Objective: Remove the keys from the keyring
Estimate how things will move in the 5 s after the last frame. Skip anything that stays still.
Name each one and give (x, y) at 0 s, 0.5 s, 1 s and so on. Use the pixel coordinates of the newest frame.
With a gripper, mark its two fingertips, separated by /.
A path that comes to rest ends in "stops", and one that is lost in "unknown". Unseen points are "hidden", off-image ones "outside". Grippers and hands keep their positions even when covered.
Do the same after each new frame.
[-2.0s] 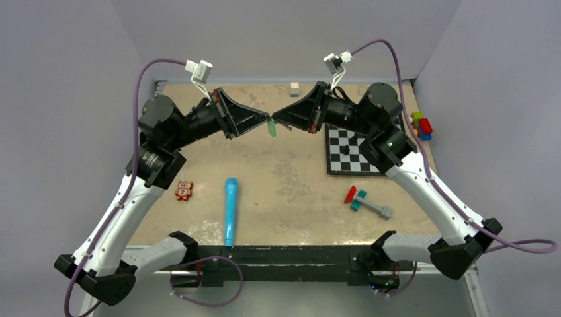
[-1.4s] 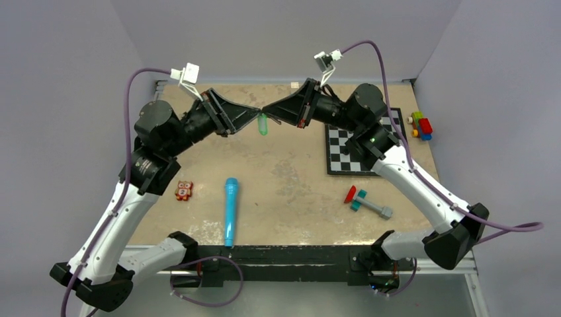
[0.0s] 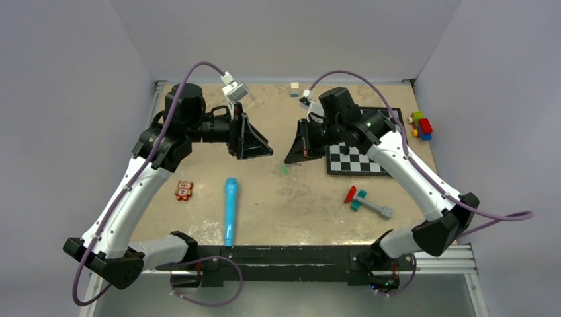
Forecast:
green key tag: (285, 169) (280, 165) (275, 161) (275, 159) (275, 158) (275, 158) (278, 154) (279, 141) (273, 131) (273, 139) (276, 152)
metal keyring with small key: (293, 164) (289, 160) (286, 155) (286, 154) (287, 152) (287, 151) (289, 147) (287, 135) (283, 127) (284, 134) (286, 144)
robot's left gripper: (268, 142)/(273, 150) (275, 146)/(276, 153) (276, 150)/(276, 154) (274, 143)/(276, 150) (270, 135)/(273, 142) (275, 143)/(275, 146) (277, 145)/(277, 145) (275, 128)/(275, 128) (272, 119)/(272, 119) (257, 118)/(268, 126) (260, 124)/(264, 136)
robot's right gripper: (287, 161)/(287, 161) (278, 150)/(278, 150) (277, 148)/(277, 148) (276, 145)/(276, 145) (278, 146)/(278, 146) (278, 144)/(278, 144) (279, 144)/(279, 144) (278, 127)/(278, 127) (274, 118)/(274, 118) (274, 126)/(274, 126) (276, 140)/(276, 140)

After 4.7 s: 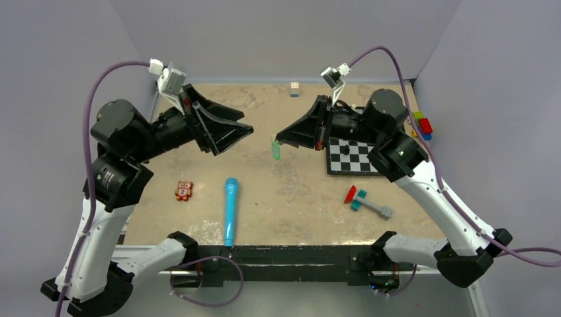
green key tag: (276, 150) (276, 153) (275, 157) (274, 160) (274, 159) (274, 155) (273, 142) (270, 125) (266, 112) stops
metal keyring with small key: (287, 143) (286, 146) (286, 149) (286, 151) (287, 151) (287, 149) (285, 136) (281, 121) (277, 109) stops
robot's left gripper: (245, 113)/(254, 126) (268, 132)/(271, 142) (274, 138)/(274, 144) (275, 144)/(275, 144) (275, 144)/(275, 144) (276, 141)/(276, 141) (275, 126)/(275, 126) (270, 112)/(270, 112) (266, 95)/(266, 95) (258, 97)/(258, 97) (252, 104)/(255, 101)
robot's right gripper: (277, 135)/(277, 135) (276, 143)/(276, 143) (276, 145)/(276, 145) (275, 145)/(275, 145) (275, 146)/(275, 146) (275, 143)/(275, 143) (275, 129)/(275, 129) (272, 114)/(272, 114) (269, 98)/(269, 98) stops

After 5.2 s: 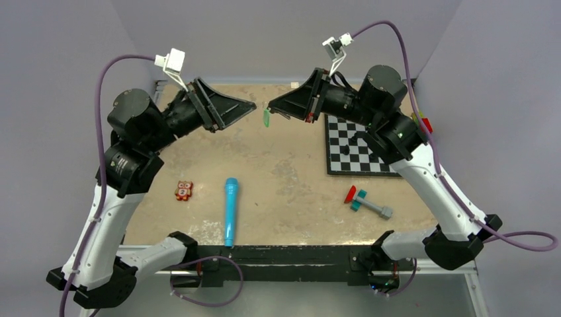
green key tag: (266, 117) (269, 138) (269, 146) (271, 146) (270, 146) (271, 149) (269, 144) (269, 143) (269, 140) (267, 138) (268, 134)
metal keyring with small key: (279, 112) (280, 132) (282, 140) (283, 141) (283, 141) (283, 140) (280, 140) (278, 135) stops
robot's left gripper: (248, 105)/(254, 104) (266, 126)/(268, 131) (266, 129)/(267, 134) (268, 129)/(269, 132) (270, 134)/(270, 135) (271, 134)/(271, 134) (271, 131)/(271, 132) (270, 129)/(270, 129) (270, 125)/(270, 125) (270, 122)/(270, 122) (268, 115)/(268, 115)
robot's right gripper: (271, 102)/(271, 102) (270, 126)/(270, 126) (271, 133)/(271, 133) (272, 134)/(272, 134) (272, 134)/(272, 134) (272, 134)/(272, 134) (270, 135)/(271, 130) (275, 138)/(274, 132) (275, 136)/(274, 133) stops

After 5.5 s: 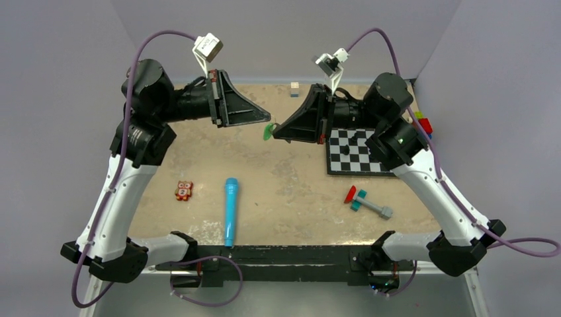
green key tag: (268, 131) (255, 138) (265, 165) (262, 171) (260, 179) stops
metal keyring with small key: (280, 132) (302, 125) (302, 136) (301, 137) (293, 149) (288, 169) (290, 184) (290, 189) stops
robot's left gripper: (270, 115)/(270, 115) (253, 129)/(254, 129) (262, 157)/(262, 157) (251, 157)/(266, 154) (239, 146)/(262, 144) (225, 161)/(250, 160) (224, 163)/(248, 163) (224, 163)/(248, 163) (223, 154)/(247, 156) (216, 145)/(239, 151) (202, 144)/(228, 148)
robot's right gripper: (274, 133)/(274, 133) (299, 125)/(299, 125) (299, 136)/(299, 136) (300, 137)/(300, 137) (290, 141)/(290, 141) (286, 174)/(286, 174) (289, 185)/(294, 185) (291, 179)/(307, 179) (302, 150)/(324, 145) (319, 146)/(342, 146) (341, 147)/(363, 152)

